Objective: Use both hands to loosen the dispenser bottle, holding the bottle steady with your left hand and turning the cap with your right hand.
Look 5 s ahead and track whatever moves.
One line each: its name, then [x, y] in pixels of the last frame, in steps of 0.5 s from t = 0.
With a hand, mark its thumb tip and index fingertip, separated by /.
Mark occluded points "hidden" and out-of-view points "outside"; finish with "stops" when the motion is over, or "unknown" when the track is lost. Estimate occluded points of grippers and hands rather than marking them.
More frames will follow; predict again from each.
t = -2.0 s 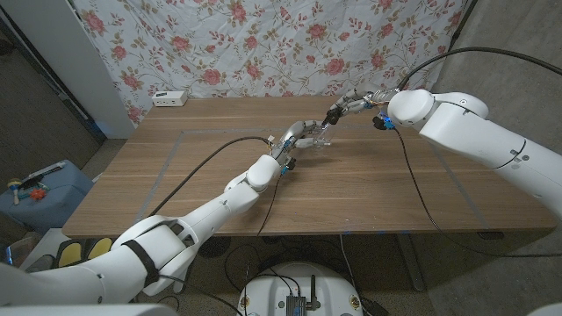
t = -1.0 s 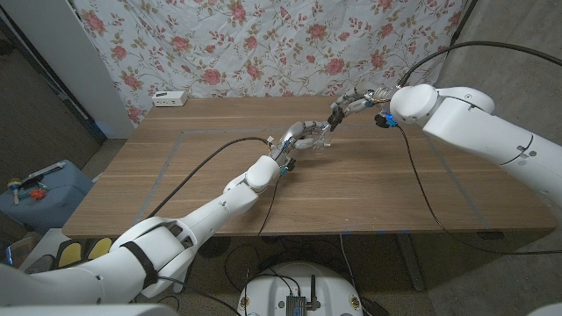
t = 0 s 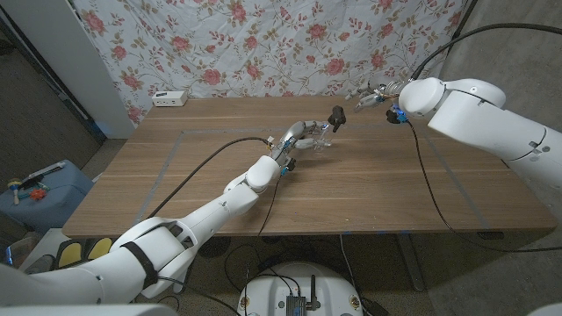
right hand: [355, 111]/[346, 98] [353, 101]/[346, 98] [346, 99]/[340, 98] [338, 104]/[338, 101] [333, 110]/[341, 105] [333, 116]/[343, 108] [335, 119]/[344, 109] [337, 120]/[344, 109] [340, 120]/[343, 108] [343, 121]/[341, 109] [346, 121]/[340, 109]

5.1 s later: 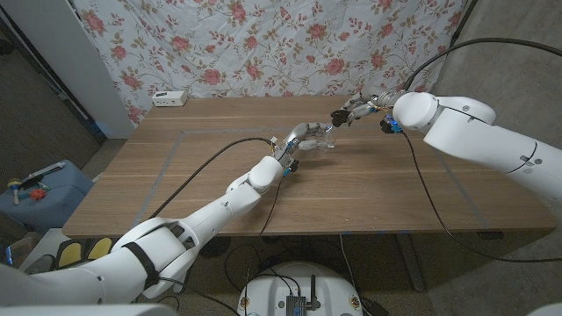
right hand: [347, 121]/[340, 110] [350, 118]/[338, 111] [349, 116]/[337, 110] [346, 115]/[336, 110] [343, 117]/[335, 110] [339, 118]/[335, 110] [337, 118]/[335, 109] [335, 119]/[334, 109] [332, 121]/[333, 110] stops

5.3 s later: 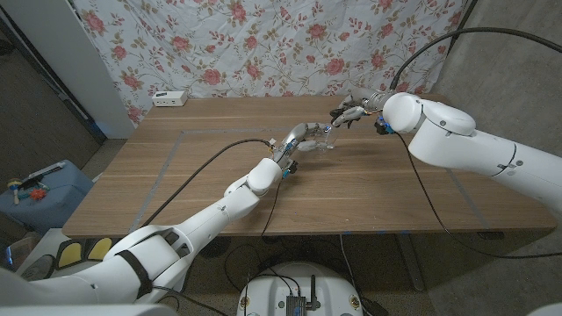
black spray cap with dip tube: [342, 118] [342, 118] [342, 118] [342, 118] [342, 117] [343, 116] [344, 114] [345, 112] [347, 109] [351, 106] [355, 102]
right hand: [334, 125]/[337, 111] [334, 126]/[338, 111] [334, 126]/[338, 111] [334, 125]/[338, 111] [335, 124]/[338, 110] [335, 123]/[338, 108] [336, 122]/[339, 106] [337, 120]/[341, 104] [339, 117]/[344, 101] [343, 113]/[348, 97] [346, 109]/[353, 92]

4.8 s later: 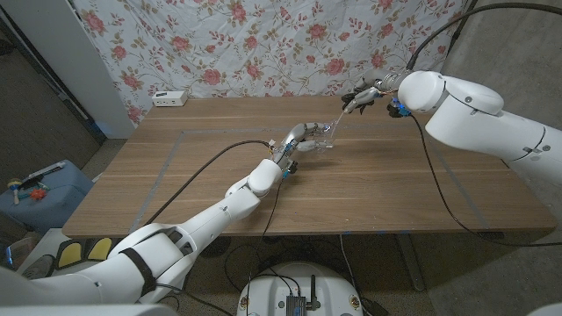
clear plastic bottle: [324, 138] [321, 140] [319, 142] [318, 143] [316, 143] [311, 142] [305, 143] [299, 147] [294, 150] [289, 154] [287, 154]
black spray cap with dip tube: [354, 104] [357, 98] [359, 93] [361, 90] [363, 89] [366, 94] [364, 98] [360, 103] [357, 108] [355, 112] [354, 113]
left hand: [333, 147]/[325, 130] [330, 147]/[322, 131] [328, 149]/[320, 133] [326, 150]/[319, 134] [324, 150]/[317, 134] [319, 148]/[312, 133] [313, 149]/[306, 134] [307, 154]/[301, 138] [301, 158]/[295, 142] [298, 161]/[291, 144] [297, 161]/[290, 144]
right hand: [345, 111]/[351, 95] [348, 106]/[355, 89] [349, 102]/[357, 84] [351, 97]/[360, 79] [354, 96]/[362, 78] [355, 101]/[364, 84] [354, 105]/[363, 89] [351, 109]/[360, 93] [349, 114]/[357, 97] [347, 118]/[356, 101] [346, 119]/[355, 103]

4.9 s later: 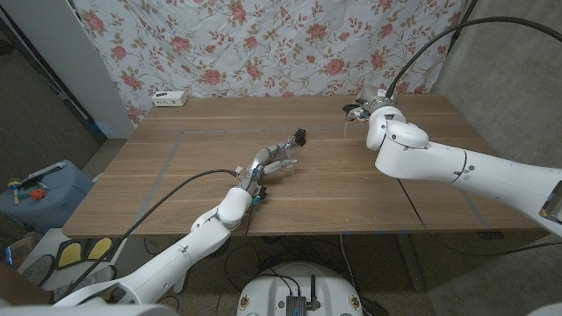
black spray cap with dip tube: [354, 113] [353, 114] [352, 116] [352, 118] [352, 120] [352, 122] [353, 125] [352, 128] [350, 131] [349, 135] [347, 142]
left hand: [297, 161]/[290, 144] [296, 161]/[290, 144] [295, 159]/[289, 144] [295, 158]/[289, 144] [295, 157]/[288, 143] [295, 158]/[287, 142] [294, 158]/[286, 141] [292, 156]/[283, 140] [290, 153]/[280, 137] [287, 148]/[275, 134] [279, 139]/[268, 127]
right hand: [346, 118]/[355, 103] [345, 120]/[354, 104] [344, 122]/[353, 106] [345, 124]/[353, 109] [345, 125]/[353, 111] [346, 128]/[353, 114] [346, 130]/[354, 116] [345, 133]/[352, 119] [343, 136]/[351, 122] [341, 140]/[349, 126] [339, 144]/[347, 130]

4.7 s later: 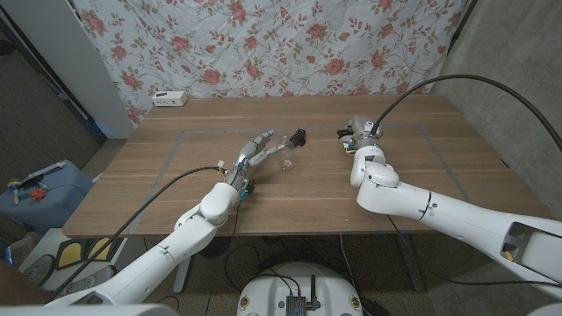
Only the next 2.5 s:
black spray cap with dip tube: [349, 137] [346, 146] [344, 149] [345, 152] stops
left hand: [285, 145]/[273, 132] [274, 134]/[265, 124] [266, 128]/[259, 118] [265, 125]/[258, 116] [263, 121]/[258, 114] [263, 119]/[257, 112]
right hand: [340, 141]/[349, 127] [339, 146]/[346, 133] [338, 146]/[345, 135] [334, 141]/[343, 131] [329, 136]/[340, 126] [327, 133]/[339, 124]

